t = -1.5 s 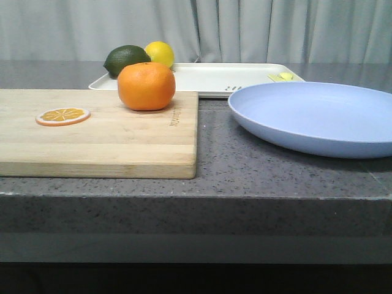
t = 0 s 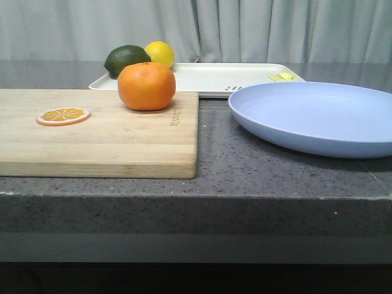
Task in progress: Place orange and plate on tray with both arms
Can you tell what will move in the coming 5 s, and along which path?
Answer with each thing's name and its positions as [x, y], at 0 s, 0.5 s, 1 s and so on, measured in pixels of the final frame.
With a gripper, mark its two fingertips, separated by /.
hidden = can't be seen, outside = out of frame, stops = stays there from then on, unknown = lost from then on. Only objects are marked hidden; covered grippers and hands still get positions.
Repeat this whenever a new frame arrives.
whole orange: [146, 86] [146, 86] [146, 86] [146, 86] [146, 86] [190, 70] [263, 75] [318, 101] stops
left gripper: outside outside [87, 26]/[149, 26] [112, 54]/[171, 62] [125, 78]/[180, 92] [168, 68]/[225, 83] [239, 73]/[304, 91] [291, 89]/[366, 109] [290, 60]/[371, 73] outside outside

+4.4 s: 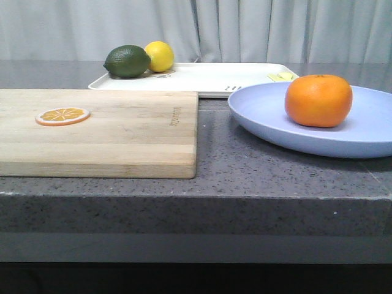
whole orange: [318, 101] [318, 101] [318, 101] [318, 101] [318, 101] [318, 101] [319, 101] [312, 95] [279, 63] [235, 38] [217, 57]
light blue plate: [320, 119] [320, 119] [320, 119] [320, 119] [320, 119] [320, 119] [320, 120] [315, 112] [287, 78] [240, 51] [223, 67]
right gripper: outside outside outside outside outside outside outside outside [355, 84]/[361, 92] [297, 57]/[303, 66] [275, 68]/[279, 77]

